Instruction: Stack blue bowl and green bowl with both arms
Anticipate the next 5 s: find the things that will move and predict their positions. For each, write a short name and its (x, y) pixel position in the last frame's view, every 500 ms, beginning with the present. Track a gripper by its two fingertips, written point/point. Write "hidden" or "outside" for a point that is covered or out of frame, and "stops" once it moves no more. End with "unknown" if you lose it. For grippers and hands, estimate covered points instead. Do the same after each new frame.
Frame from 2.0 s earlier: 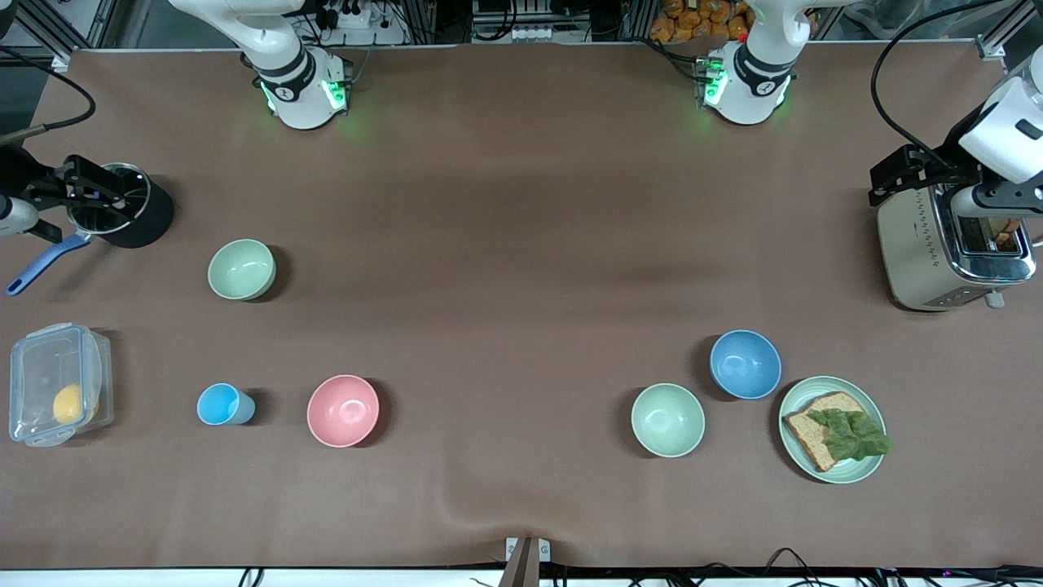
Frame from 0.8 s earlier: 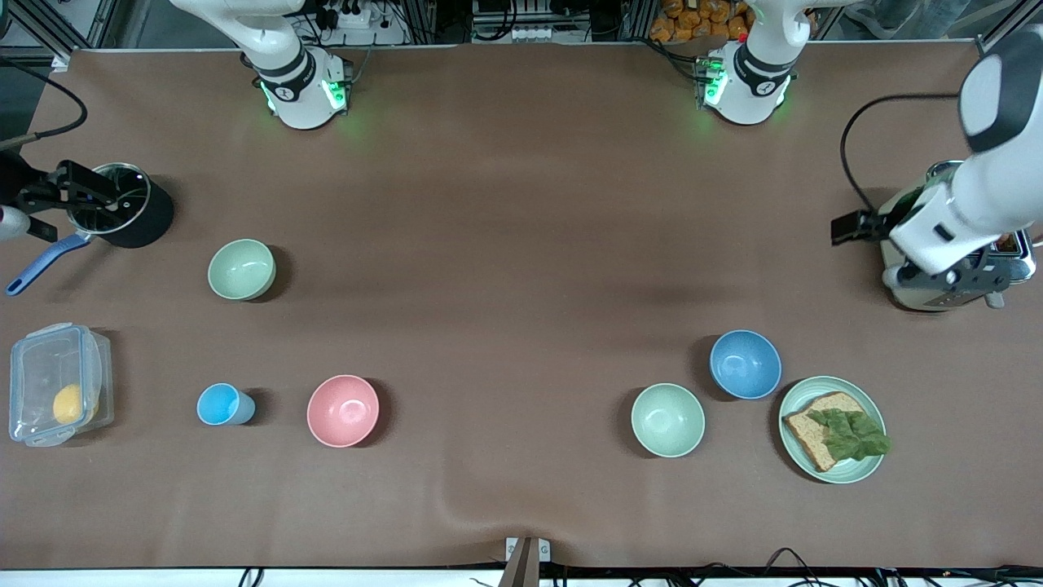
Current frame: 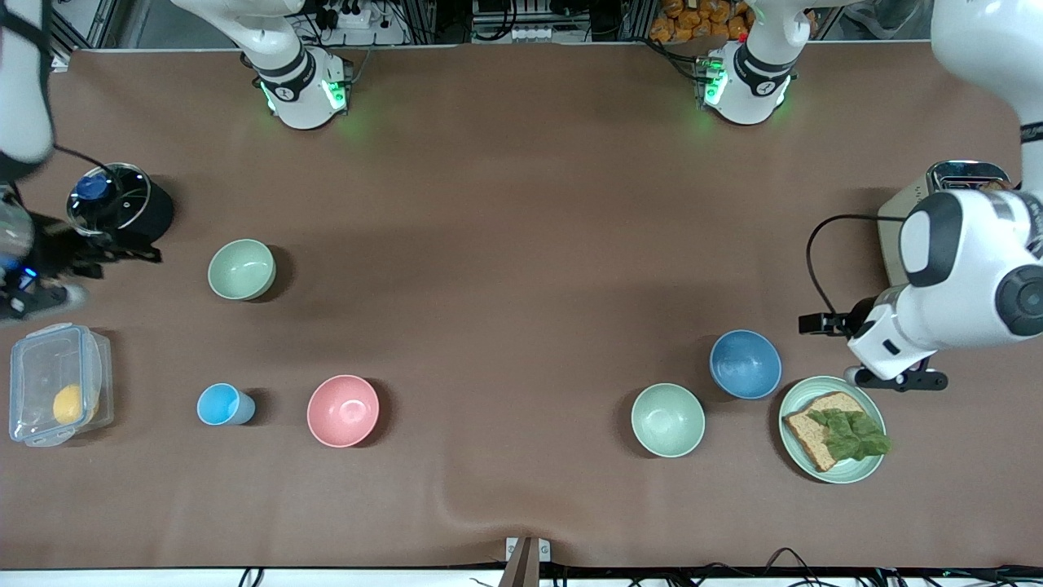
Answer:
green bowl: (241, 269) (241, 269) (241, 269) (241, 269) (245, 268) (274, 260) (343, 250) (423, 248) (495, 249) (521, 258) (521, 258)
blue bowl: (745, 364) (745, 364) (745, 364) (745, 364) (744, 364) (742, 368) (743, 375) (744, 383) (740, 378) (696, 348) (667, 306)
robot's left gripper: (803, 329)/(854, 331) (755, 350)/(799, 352) (749, 359)/(792, 361) (746, 369)/(785, 369) (755, 370)/(766, 369) (758, 369)/(766, 369) (760, 374)/(768, 373) (768, 384)/(771, 383) (774, 377)/(778, 376) (717, 347)/(721, 347) (689, 305)/(693, 304)
robot's right gripper: (103, 272)/(157, 257) (131, 291)/(177, 281) (168, 289)/(209, 283) (188, 287)/(227, 280) (212, 280)/(221, 279) (236, 265)/(238, 265) (306, 250)/(308, 250) (394, 241)/(396, 241) (472, 238)/(473, 239) (494, 246)/(497, 247) (476, 234)/(500, 254)

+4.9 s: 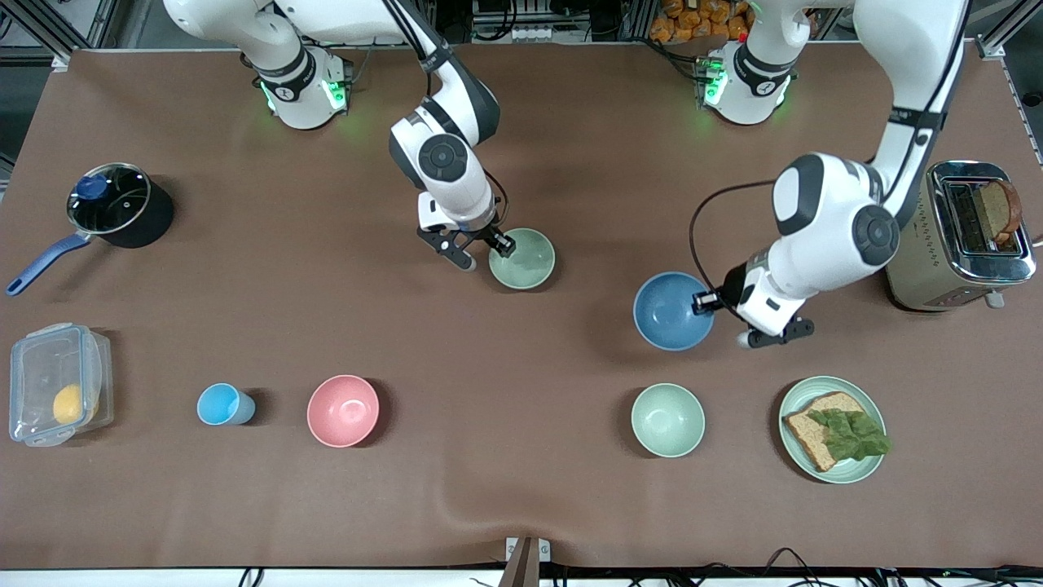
blue bowl: (673, 311) (632, 282) (588, 264) (554, 252) (537, 247) (530, 248) (526, 251) (521, 253) (525, 258) stops
robot's left gripper: (694, 310)/(697, 309) (655, 282)/(659, 281) (611, 267)/(615, 267) (570, 251)/(574, 250) (558, 250)/(562, 250) (550, 246)/(553, 246) (545, 250)/(549, 249) (543, 249)/(546, 249) (527, 260)/(550, 255) (521, 267)/(557, 259) (516, 269)/(553, 260)
robot's right gripper: (480, 237)/(502, 253) (461, 232)/(486, 267) (458, 244)/(469, 284) (477, 251)/(481, 290) stops

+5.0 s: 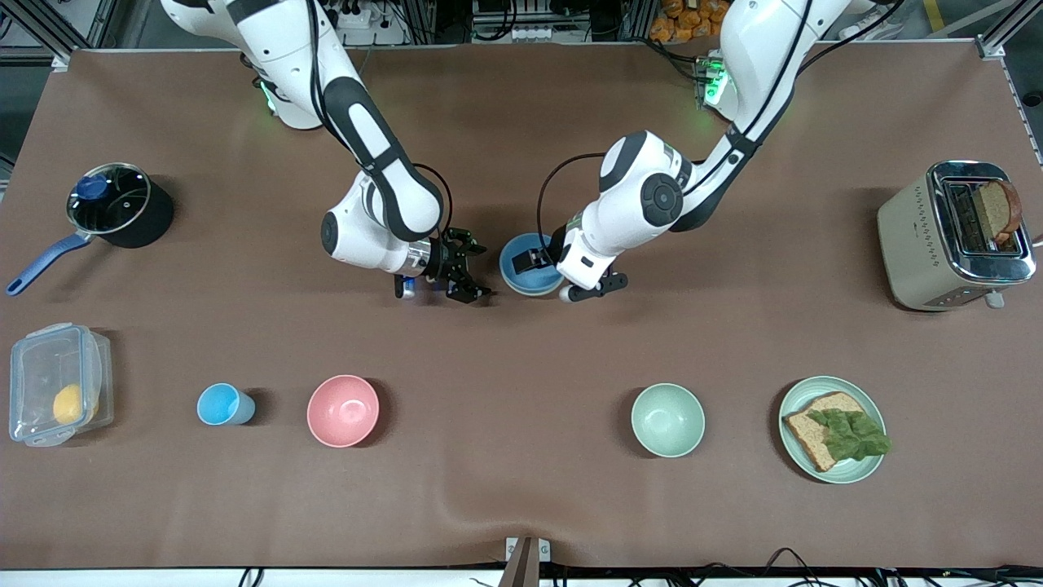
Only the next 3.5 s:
robot's left gripper: (516, 269)/(553, 260) (558, 307)/(596, 295) (658, 326)/(707, 311) (759, 305)/(817, 290) (841, 252)/(905, 243) (833, 217)/(897, 211) (848, 211)/(915, 218) (855, 196)/(923, 203)
robot's right gripper: (484, 251)/(488, 289) (474, 248)/(480, 286) (383, 232)/(406, 265) (270, 238)/(303, 256) (195, 233)/(239, 245) (157, 252)/(213, 258) (100, 276)/(162, 270) (73, 274)/(139, 267)

